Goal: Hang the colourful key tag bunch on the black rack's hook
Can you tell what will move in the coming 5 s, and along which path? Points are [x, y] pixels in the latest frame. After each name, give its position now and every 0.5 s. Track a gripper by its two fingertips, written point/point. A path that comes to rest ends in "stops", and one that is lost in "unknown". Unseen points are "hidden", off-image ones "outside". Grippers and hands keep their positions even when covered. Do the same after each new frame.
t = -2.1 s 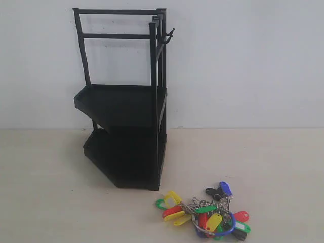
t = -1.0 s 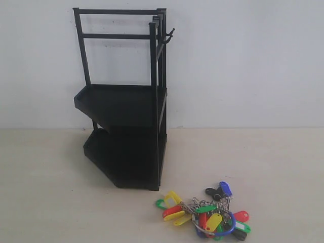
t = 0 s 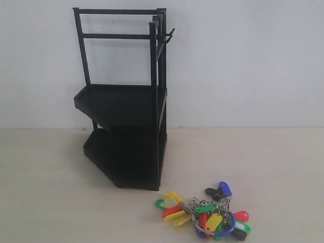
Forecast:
colourful key tag bunch: [205, 213] [205, 213] [205, 213] [204, 212] [203, 211] [202, 210] [204, 209] [210, 201] [226, 166] [234, 165] [241, 167]
robot's right gripper: outside outside [255, 233]/[264, 238] [222, 231]/outside [217, 230]/outside [218, 218]/[234, 231] [233, 221]/[236, 223] [237, 200]/[239, 201] [252, 142]/[254, 142] [258, 121]/[261, 120] [263, 132]/[265, 131]

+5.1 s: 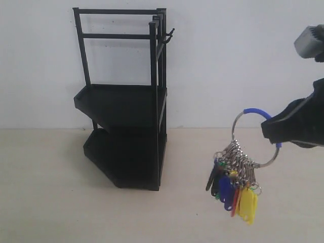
colourful key tag bunch: [242, 168] [239, 150] [236, 133] [225, 114] [210, 96] [194, 77] [178, 68] [172, 68] [171, 72] [167, 78] [165, 82]
robot's right gripper: [262, 131]/[264, 130] [264, 124]/[267, 123] [248, 109]/[251, 108] [254, 83]/[257, 83] [245, 62]/[248, 61] [213, 39]/[215, 38] [188, 45]/[190, 44] [179, 44]/[181, 43] [172, 48]/[174, 47] [161, 50]/[183, 40] [170, 31]/[190, 23]

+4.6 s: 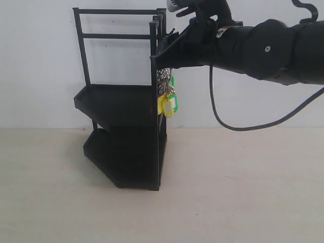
robot's right gripper: [161, 47]/[184, 37] [182, 42]/[196, 36] [231, 94]/[232, 94] [246, 156]/[247, 156] [245, 143]/[245, 143] [271, 140]/[271, 140] outside outside outside outside outside

